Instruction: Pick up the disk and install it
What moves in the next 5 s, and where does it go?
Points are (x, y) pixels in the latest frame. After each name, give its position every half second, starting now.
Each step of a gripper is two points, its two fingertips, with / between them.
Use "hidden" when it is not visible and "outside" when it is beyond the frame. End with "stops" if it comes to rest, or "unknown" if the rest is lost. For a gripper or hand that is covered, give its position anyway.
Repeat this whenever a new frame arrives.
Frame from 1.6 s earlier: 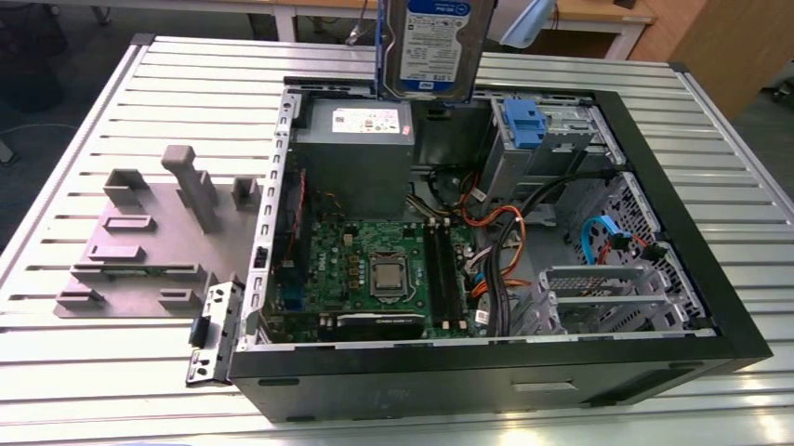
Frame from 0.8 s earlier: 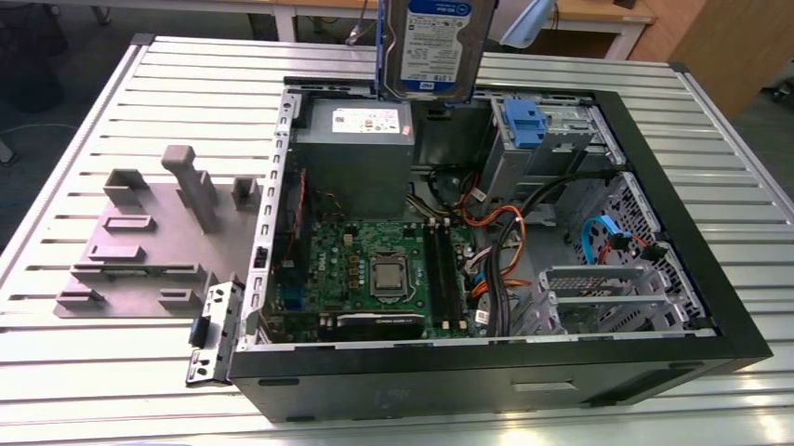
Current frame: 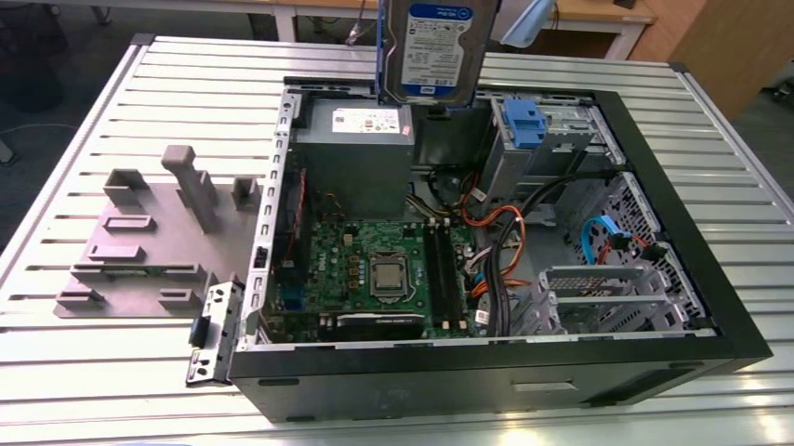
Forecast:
hard disk in blue caddy: (435, 42) (437, 45) (439, 49) (440, 53) (441, 58) (444, 63) (446, 69) (447, 75) (449, 81) (450, 86) (452, 91)
black two-finger gripper: outside outside outside outside (454, 15)/(452, 4) (455, 19)/(453, 7) (457, 25)/(454, 12) (459, 31)/(456, 18) (461, 37)/(459, 24) (463, 43)/(460, 29) (465, 50)/(462, 35)

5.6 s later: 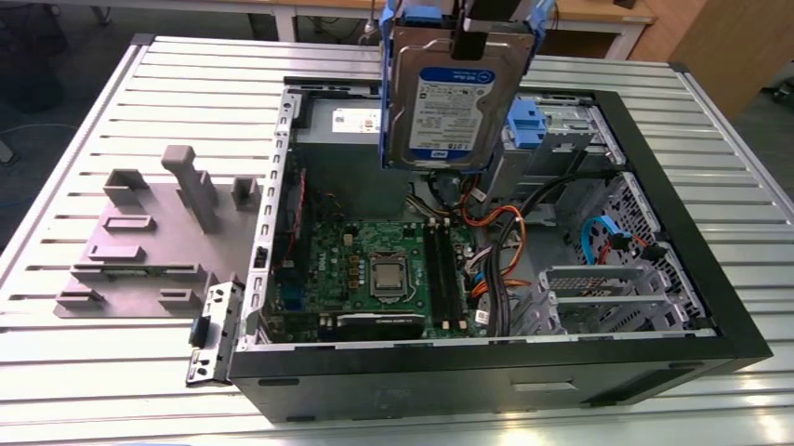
hard disk in blue caddy: (454, 98) (456, 103) (457, 108) (460, 113) (462, 120) (464, 126) (466, 133) (468, 139) (470, 147) (473, 155) (475, 162)
black two-finger gripper: (466, 57)/(464, 42) (469, 63)/(466, 48) (471, 69)/(467, 55) (472, 77)/(469, 61) (475, 84)/(471, 68) (477, 91)/(474, 75) (480, 99)/(476, 82) (483, 107)/(479, 89) (485, 115)/(481, 97) (488, 124)/(483, 105) (490, 133)/(485, 114)

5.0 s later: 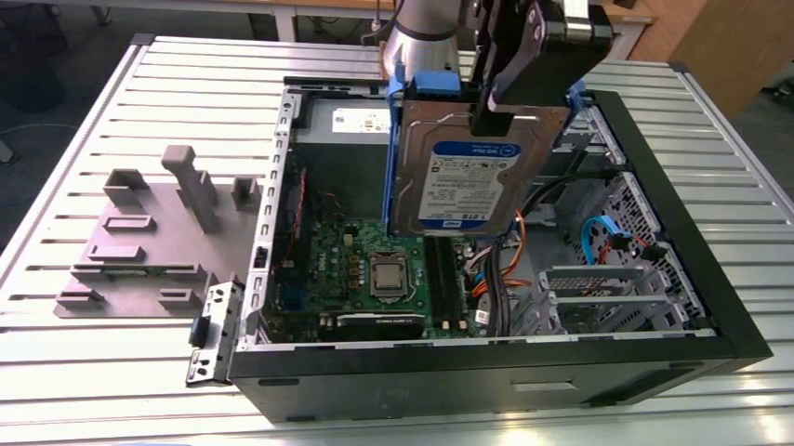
hard disk in blue caddy: (475, 162) (477, 171) (479, 179) (482, 187) (484, 195) (487, 203) (488, 207) (489, 210) (490, 212) (492, 213) (500, 213)
black two-finger gripper: (490, 133)/(485, 114) (493, 143)/(488, 123) (496, 153)/(491, 133) (498, 163)/(493, 142) (501, 172)/(496, 151) (504, 182)/(499, 160) (505, 188)/(500, 165) (506, 190)/(501, 167) (507, 193)/(502, 170) (509, 195)/(504, 171) (518, 195)/(512, 171)

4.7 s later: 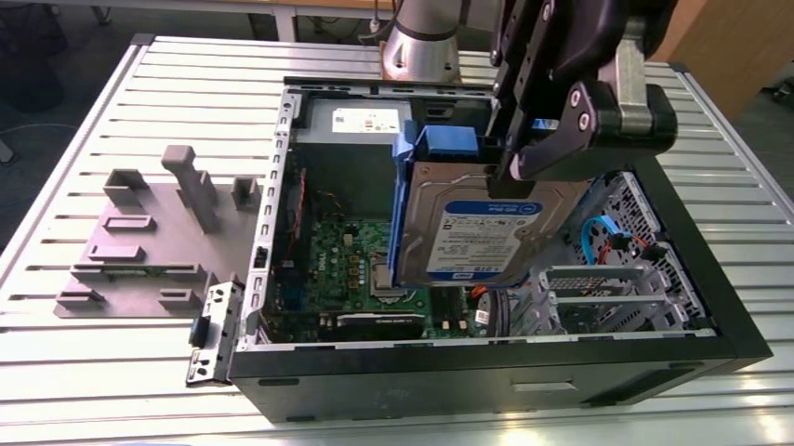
hard disk in blue caddy: (493, 213) (505, 213) (522, 213) (542, 213) (561, 213) (581, 212) (606, 212) (629, 212) (649, 212) (672, 212) (692, 213)
black two-finger gripper: (510, 195)/(505, 171) (523, 195)/(517, 171) (543, 195)/(536, 171) (567, 195)/(558, 171) (587, 195)/(578, 171) (610, 195)/(600, 171) (639, 195)/(626, 172) (666, 196)/(652, 173) (689, 197)/(674, 173) (715, 197)/(699, 174) (739, 198)/(723, 175)

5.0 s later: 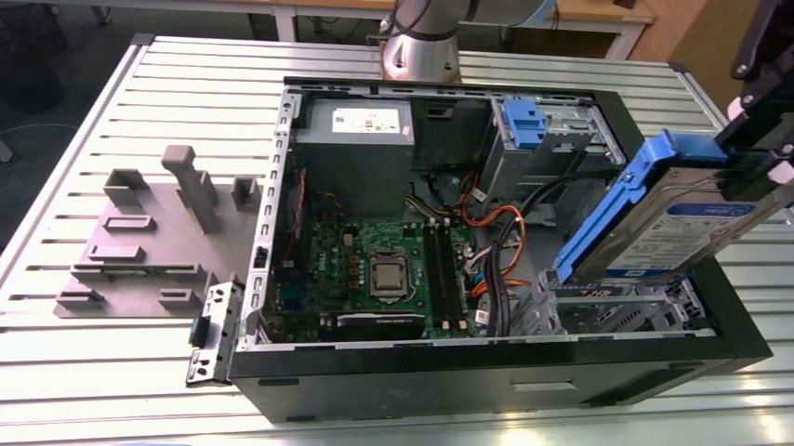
hard disk in blue caddy: (692, 213) (698, 218) (700, 221) (696, 221) (691, 221) (687, 221) (684, 221) (682, 222) stops
black two-finger gripper: (739, 198)/(723, 175) (746, 204)/(729, 181) (747, 208)/(731, 185) (741, 208)/(725, 185) (735, 208)/(720, 185) (729, 208)/(714, 186) (725, 210)/(710, 187) (723, 212)/(707, 188) stops

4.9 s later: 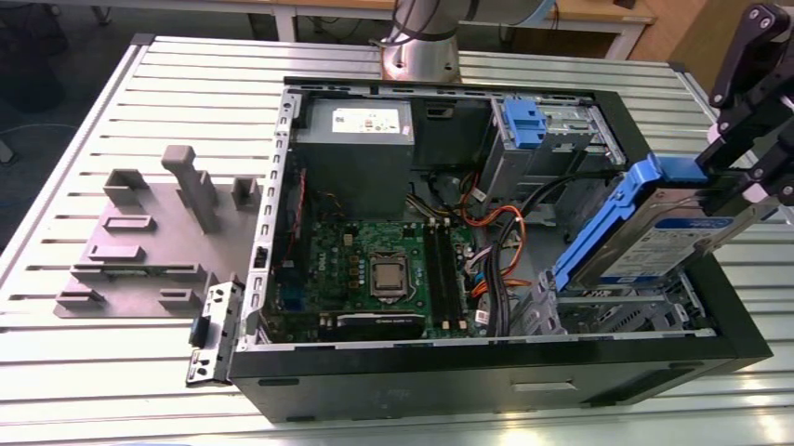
hard disk in blue caddy: (679, 224) (676, 226) (674, 228) (672, 230) (666, 236) (658, 244) (650, 251) (645, 258) (639, 263) (635, 267) (629, 273)
black two-finger gripper: (720, 214)/(703, 192) (717, 217)/(701, 194) (714, 219)/(698, 196) (712, 221)/(696, 199) (704, 228)/(688, 206) (692, 238)/(677, 216) (682, 247)/(667, 225) (674, 253)/(660, 231) (666, 259)/(653, 238) (660, 264)/(647, 243) (653, 270)/(641, 249)

